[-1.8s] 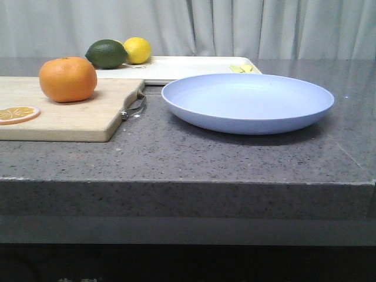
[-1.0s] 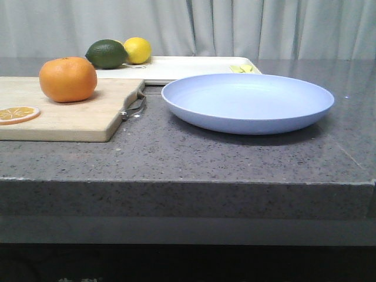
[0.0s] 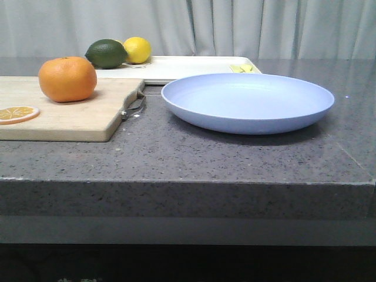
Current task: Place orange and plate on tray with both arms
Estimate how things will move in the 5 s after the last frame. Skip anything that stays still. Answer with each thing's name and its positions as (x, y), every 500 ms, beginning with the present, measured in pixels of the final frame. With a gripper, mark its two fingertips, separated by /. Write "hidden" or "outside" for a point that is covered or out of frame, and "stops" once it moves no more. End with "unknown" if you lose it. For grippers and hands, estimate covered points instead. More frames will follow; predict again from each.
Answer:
orange: (68, 79) (68, 79) (68, 79) (68, 79) (68, 79) (68, 79) (65, 80) (59, 80) (135, 62) (211, 64) (237, 88)
robot's left gripper: outside outside outside outside outside (59, 78)/(99, 74) (102, 109)/(136, 110) (96, 132)/(130, 134) (143, 92)/(175, 94) (259, 113)/(297, 120) (271, 125)/(317, 134)

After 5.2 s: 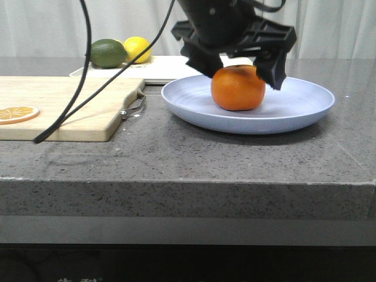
orange: (238, 88) (238, 88) (238, 88) (238, 88) (238, 88) (238, 88) (238, 88) (238, 88) (236, 87) (229, 86) (198, 41)
light blue plate: (248, 103) (248, 103) (248, 103) (248, 103) (248, 103) (248, 103) (248, 103) (248, 103) (246, 103) (238, 103) (216, 55)
robot's left gripper: (273, 116)/(322, 126) (284, 80)/(297, 81) (264, 111)/(264, 111) (230, 62)/(230, 62) (3, 57)/(3, 57) outside outside stops
robot's right gripper: outside outside outside outside outside outside outside (296, 62)/(341, 70) (291, 86)/(332, 93) (309, 87)/(312, 87) (306, 27)/(309, 28)

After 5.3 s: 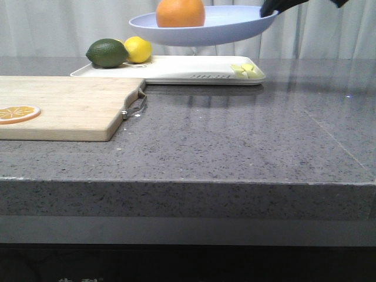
orange: (180, 15) (159, 36) (161, 49) (163, 57) stops
light blue plate: (203, 26) (177, 43) (175, 52) (176, 60) (176, 64) stops
robot's right gripper: (269, 11)/(271, 13) (229, 32)/(231, 34) (226, 51)/(228, 52) (224, 49)/(232, 55) outside outside outside outside stops

